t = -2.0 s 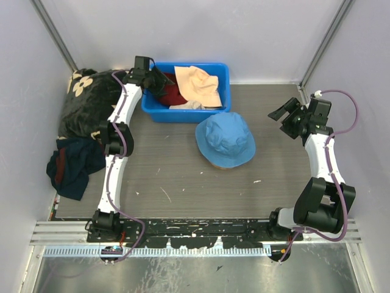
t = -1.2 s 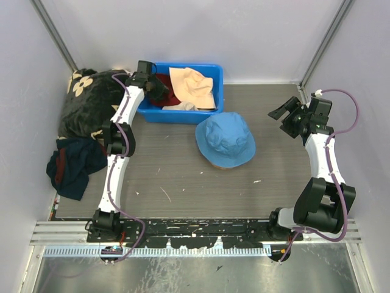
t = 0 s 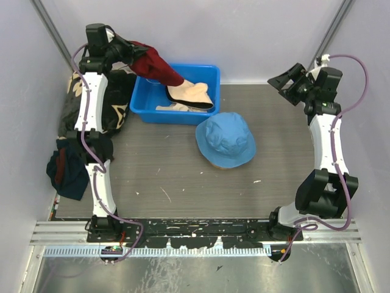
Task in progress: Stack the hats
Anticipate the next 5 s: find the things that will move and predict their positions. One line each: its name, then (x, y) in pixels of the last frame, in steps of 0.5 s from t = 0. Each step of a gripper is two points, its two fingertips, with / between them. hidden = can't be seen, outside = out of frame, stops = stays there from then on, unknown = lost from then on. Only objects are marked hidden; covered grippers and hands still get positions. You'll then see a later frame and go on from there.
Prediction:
dark red bucket hat: (155, 65) (171, 45) (204, 62) (206, 72) (209, 82) (210, 99) (212, 111) (213, 123) (218, 124) (226, 118) (227, 119)
robot's left gripper: (148, 49)/(148, 49) (158, 27)/(158, 27) (191, 38)/(191, 38) (195, 46)/(195, 46) (198, 58)/(198, 58) (196, 79)/(196, 79) (193, 91)/(193, 91) (195, 104)/(195, 100) (194, 104)/(195, 96) (183, 111)/(185, 105) (188, 137)/(192, 132)
robot's right gripper: (268, 81)/(278, 91) (250, 65)/(255, 76) (239, 63)/(236, 77) (239, 65)/(235, 79) (227, 71)/(225, 80) (225, 92)/(225, 92) (227, 105)/(227, 106) (230, 115)/(230, 116) (235, 115)/(235, 115) (247, 120)/(247, 120) (247, 122)/(247, 123)

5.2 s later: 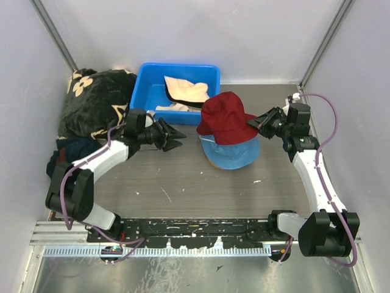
dark red bucket hat: (227, 119) (226, 119) (226, 119) (226, 119) (226, 119) (227, 118) (228, 115) (226, 120) (227, 127) (227, 134) (224, 136)
robot's left gripper: (183, 144)/(186, 137) (189, 123)/(189, 115) (192, 132)/(191, 124) (198, 135)/(196, 127) (200, 134)/(199, 126) (203, 130)/(201, 123) (203, 125)/(203, 124) (201, 123)/(201, 123) (195, 133)/(195, 133) (196, 137)/(196, 137) (193, 136)/(193, 136)
robot's right gripper: (247, 122)/(247, 122) (246, 122)/(246, 123) (246, 121)/(246, 121) (246, 121)/(246, 121) (246, 121)/(246, 121) (246, 121)/(246, 121) (245, 121)/(246, 121) (245, 122)/(245, 122) (247, 126)/(247, 127) (246, 135)/(246, 136) (247, 136)/(249, 139)

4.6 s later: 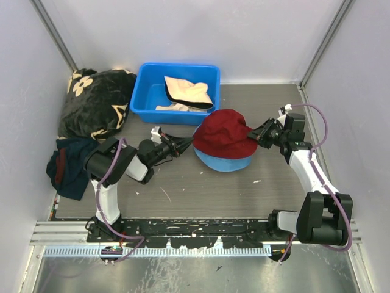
dark red bucket hat: (225, 135) (224, 136) (224, 136) (223, 139) (221, 143) stops
beige bucket hat: (180, 106) (180, 106) (180, 106) (180, 106) (180, 106) (180, 106) (180, 106) (180, 106) (180, 106) (186, 110) (187, 110)
robot's left gripper: (193, 138)/(193, 138) (194, 136)/(194, 136) (194, 137)/(194, 137) (194, 138)/(194, 138) (191, 144)/(191, 144) (191, 149)/(191, 149) (190, 150)/(190, 148) (173, 140)/(173, 138) (166, 91)/(172, 85) (168, 117)/(181, 113) (169, 120)/(182, 116)
robot's right gripper: (246, 135)/(246, 136) (246, 134)/(249, 139) (251, 136)/(251, 141) (251, 141)/(251, 141) (248, 149)/(248, 149) (249, 150)/(249, 150) (250, 151)/(252, 157) (253, 148)/(257, 155) (253, 144)/(259, 157) stops

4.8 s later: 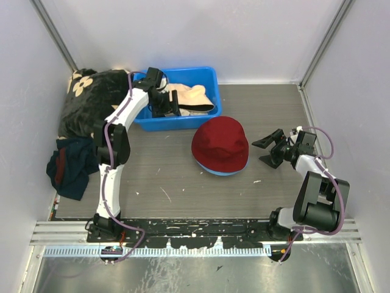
beige bucket hat: (186, 110) (187, 110) (187, 111) (186, 111) (186, 111) (186, 111) (186, 111) (186, 110) (186, 106) (182, 99) (176, 82)
peach hat with black lining: (190, 98) (190, 98) (191, 98) (189, 98) (188, 98) (188, 98) (188, 97) (188, 96) (188, 93) (190, 86) (187, 89)
robot's left gripper: (167, 120)/(181, 116) (179, 116)/(180, 116) (180, 108)/(180, 108) (169, 79)/(177, 74) (181, 104)/(196, 100) (179, 115)/(196, 113) (181, 119)/(197, 117) (178, 121)/(193, 120) (186, 121)/(186, 121) (178, 92)/(178, 92) (174, 85)/(174, 85)
robot's right gripper: (253, 143)/(260, 157) (254, 144)/(261, 158) (254, 144)/(261, 158) (254, 144)/(261, 158) (254, 144)/(260, 158) (254, 144)/(260, 157) (254, 144)/(260, 157) (254, 143)/(261, 157) (254, 143)/(261, 157) (254, 143)/(260, 156) (260, 124)/(266, 137)

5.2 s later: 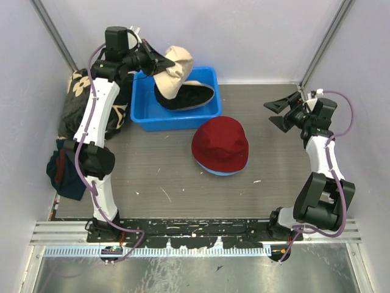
beige bucket hat: (174, 71) (203, 56) (223, 52) (220, 60) (215, 62) (208, 67) (194, 86) (205, 110) (214, 123) (220, 133) (222, 137)
robot's left gripper: (175, 65)/(175, 65) (196, 48)/(196, 48) (209, 43)/(209, 43) (209, 50)/(209, 50) (207, 50)/(207, 50) (195, 61)/(195, 61) (173, 81)/(172, 76) (184, 104)/(184, 100) (197, 114)/(197, 110) (201, 128)/(202, 124) (193, 133)/(196, 126)
robot's right gripper: (265, 105)/(269, 118) (258, 75)/(253, 88) (242, 71)/(236, 85) (237, 66)/(231, 80) (233, 68)/(228, 81) (227, 70)/(227, 70) (217, 81)/(217, 81) (223, 108)/(223, 108) (233, 125)/(233, 125) (238, 144)/(238, 144) (245, 145)/(248, 150)

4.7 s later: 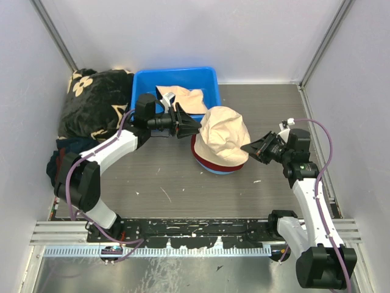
robot's left gripper: (199, 132)/(202, 126) (190, 141)/(193, 134) (193, 140)/(194, 134) (193, 141)/(193, 135) (193, 143)/(194, 137) (194, 141)/(195, 135) (195, 142)/(196, 136) (195, 147)/(195, 141) (199, 146)/(199, 140) (198, 142)/(198, 142) (194, 147)/(194, 147)
robot's right gripper: (242, 147)/(243, 148) (245, 141)/(250, 148) (248, 137)/(254, 145) (250, 133)/(252, 141) (256, 131)/(253, 139) (253, 127)/(250, 136) (248, 132)/(248, 132) (248, 132)/(248, 133) (248, 133)/(247, 133) (247, 134)/(247, 134) (245, 140)/(245, 141)

